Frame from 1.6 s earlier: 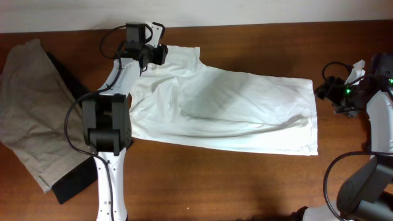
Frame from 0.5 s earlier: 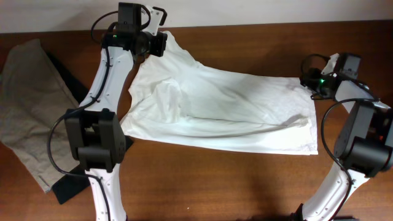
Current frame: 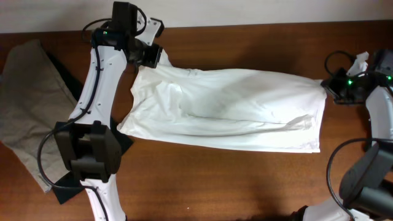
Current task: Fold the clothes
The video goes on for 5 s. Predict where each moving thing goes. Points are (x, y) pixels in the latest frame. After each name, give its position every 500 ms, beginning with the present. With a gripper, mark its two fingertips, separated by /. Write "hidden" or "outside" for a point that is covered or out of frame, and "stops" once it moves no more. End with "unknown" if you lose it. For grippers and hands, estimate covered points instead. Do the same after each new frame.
white T-shirt: (223, 107) (223, 120) (223, 131) (223, 130) (227, 125) (219, 126) (220, 130) (201, 118) (198, 115) (209, 117) (219, 119)
robot's left gripper: (158, 56)/(158, 56) (158, 106)/(158, 106) (146, 115)/(158, 118) (152, 111)/(164, 115) (143, 87)/(155, 90) (147, 108)/(166, 110) (176, 126)/(176, 126) (202, 116)/(211, 122) (153, 70)/(166, 73) (170, 85)/(180, 87) (168, 86)/(181, 89)
robot's right gripper: (322, 83)/(323, 83) (321, 144)/(322, 144) (320, 143)/(341, 156) (313, 153)/(314, 154) (265, 109)/(266, 109) (256, 110)/(274, 114) (278, 100)/(298, 106) (279, 99)/(299, 104) (196, 100)/(209, 97) (218, 96)/(241, 96) (221, 101)/(221, 100)

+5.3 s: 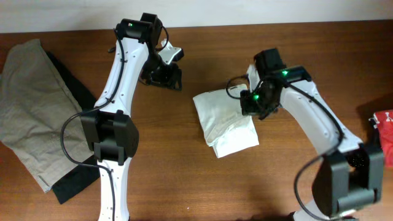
white T-shirt: (225, 120) (234, 125) (242, 122) (240, 119) (232, 119) (226, 118) (264, 109) (339, 103) (387, 117) (387, 126) hidden
robot's left gripper: (168, 86)/(182, 89) (188, 93)/(203, 99) (193, 77)/(209, 84) (194, 80)/(212, 88) (194, 82)/(212, 90) (194, 83)/(212, 91) (193, 83)/(210, 91) (192, 83)/(210, 91) (192, 85)/(209, 93) (190, 87)/(208, 95) (79, 35)/(124, 44)
robot's right gripper: (244, 111)/(245, 111) (257, 129)/(273, 133) (264, 117)/(264, 117) (257, 136)/(272, 149) (271, 116)/(282, 124) (240, 121)/(242, 122) (247, 105)/(247, 105) (383, 98)/(383, 98) outside outside (311, 64)/(337, 63)

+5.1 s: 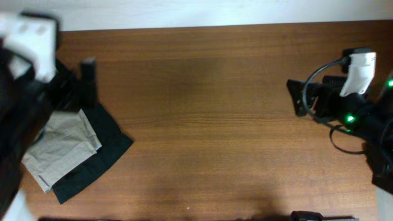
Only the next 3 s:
robot's left gripper: (41, 54)/(97, 59) (87, 100)/(125, 101) (90, 101)/(127, 102) (90, 101)/(127, 102) (72, 65)/(115, 63) (93, 135)/(129, 135) (102, 139)/(136, 141)
robot's right gripper: (291, 81)/(324, 77) (284, 99)/(320, 97) (283, 138)/(318, 134) (275, 140)/(306, 138) stops

